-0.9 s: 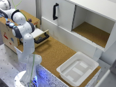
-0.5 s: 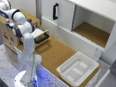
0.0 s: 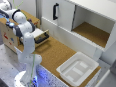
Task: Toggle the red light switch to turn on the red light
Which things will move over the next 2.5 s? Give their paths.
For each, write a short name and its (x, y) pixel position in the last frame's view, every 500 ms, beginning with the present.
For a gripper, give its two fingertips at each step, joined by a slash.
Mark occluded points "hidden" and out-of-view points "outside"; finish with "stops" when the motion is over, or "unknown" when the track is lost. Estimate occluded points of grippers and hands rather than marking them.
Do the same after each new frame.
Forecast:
gripper: (8, 19)/(7, 19) (7, 19)/(7, 19) (7, 18)/(7, 18) (6, 16)/(6, 16) (7, 15)/(6, 16) (9, 15)/(3, 17)

